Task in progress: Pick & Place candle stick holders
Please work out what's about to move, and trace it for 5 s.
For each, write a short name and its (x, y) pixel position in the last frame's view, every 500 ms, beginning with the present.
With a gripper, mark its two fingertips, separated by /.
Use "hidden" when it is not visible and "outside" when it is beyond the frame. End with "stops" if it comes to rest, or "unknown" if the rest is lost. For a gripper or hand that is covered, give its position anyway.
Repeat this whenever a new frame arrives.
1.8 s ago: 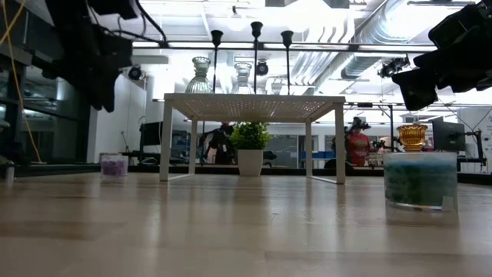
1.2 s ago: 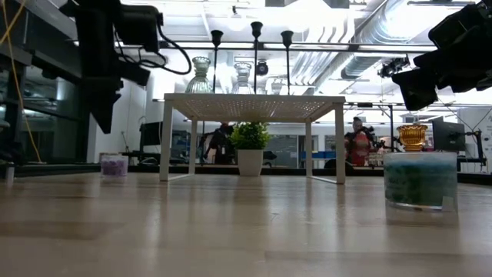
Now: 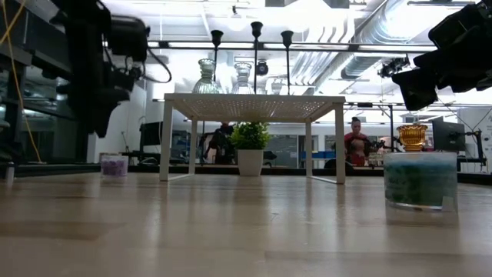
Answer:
purple candle in glass jar: (114, 165) (114, 165) (114, 165) (111, 165) (108, 165) (104, 164) (99, 161) (95, 158) (97, 130) (136, 87) (170, 63)
robot's left gripper: (91, 130)/(101, 134) (91, 142)/(105, 145) (88, 149)/(104, 153) (89, 151)/(100, 153) (91, 152)/(98, 153) (91, 153)/(94, 153) (92, 153)/(92, 153) (87, 142)/(87, 142) (86, 113)/(86, 113) (115, 65)/(115, 65) (160, 55)/(160, 55)

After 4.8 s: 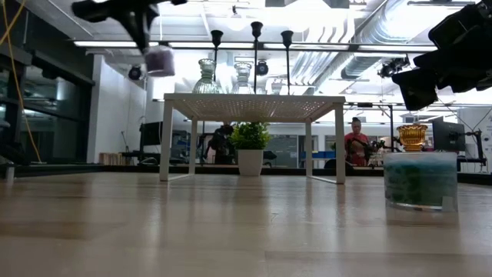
purple candle in glass jar: (160, 62) (186, 66) (195, 74) (199, 80) (200, 81) (199, 80) (201, 82) (203, 83) (206, 85) stops
robot's left gripper: (146, 54)/(146, 54) (171, 59)/(171, 59) (179, 65)/(179, 65) (185, 72)/(185, 72) (185, 72)/(185, 72) (185, 72)/(185, 72) (186, 73)/(186, 73) (189, 76)/(189, 76) (190, 77)/(190, 77) (192, 77)/(192, 77) (193, 77)/(199, 75)

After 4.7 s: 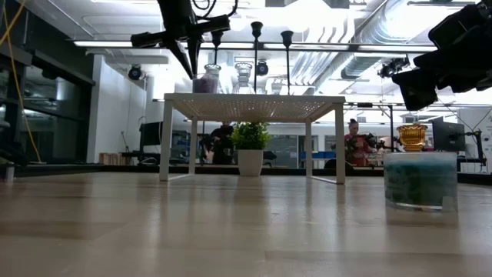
robot's left gripper: (191, 77)/(193, 77) (196, 71)/(203, 70) (199, 29)/(205, 27) (201, 23)/(203, 19) (158, 40)/(156, 35) (132, 80)/(128, 75) (123, 65)/(117, 60) (117, 64)/(111, 60) stops

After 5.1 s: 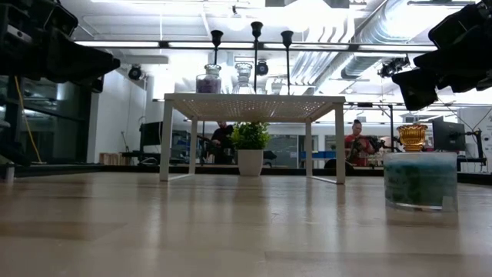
robot's right gripper: (414, 65)/(394, 79) (414, 61)/(395, 78) (429, 23)/(407, 51) (384, 47)/(379, 67) (386, 68)/(389, 83) (431, 92)/(429, 108) (462, 137)/(459, 146) (434, 142)/(434, 148) (422, 142)/(421, 145) (406, 147)/(407, 148) (395, 142)/(400, 144)

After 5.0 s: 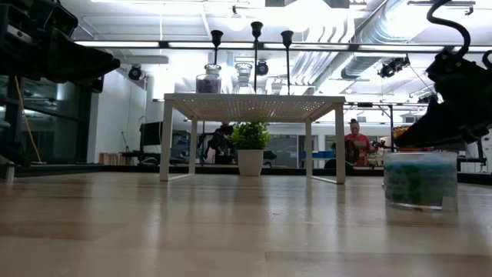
amber glass candlestick holder: (408, 159) (407, 159) (407, 159) (405, 153) (381, 100) (338, 55) (302, 58) (289, 73) (284, 80) (281, 82) (280, 83)
robot's right gripper: (395, 142)/(400, 144) (395, 140)/(398, 142) (395, 140)/(398, 141) (393, 136)/(394, 139) (378, 81)/(376, 89) (327, 23)/(330, 31) (291, 45)/(298, 49) (276, 66)/(284, 69) (274, 73)/(281, 75) (270, 76)/(276, 78) (271, 77)/(277, 79)

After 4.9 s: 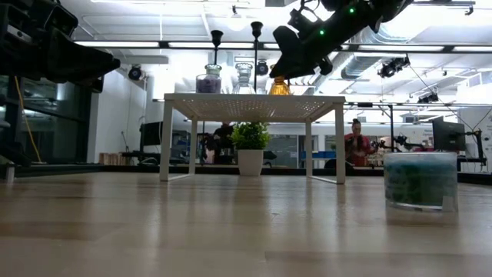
robot's right gripper: (271, 77)/(277, 79) (271, 78)/(278, 80) (274, 79)/(283, 80) (272, 75)/(281, 77) (272, 75)/(281, 77) (270, 73)/(282, 77) (274, 69)/(287, 72) (286, 61)/(299, 66) (299, 54)/(312, 64) (373, 85)/(387, 94) (428, 122)/(457, 124)

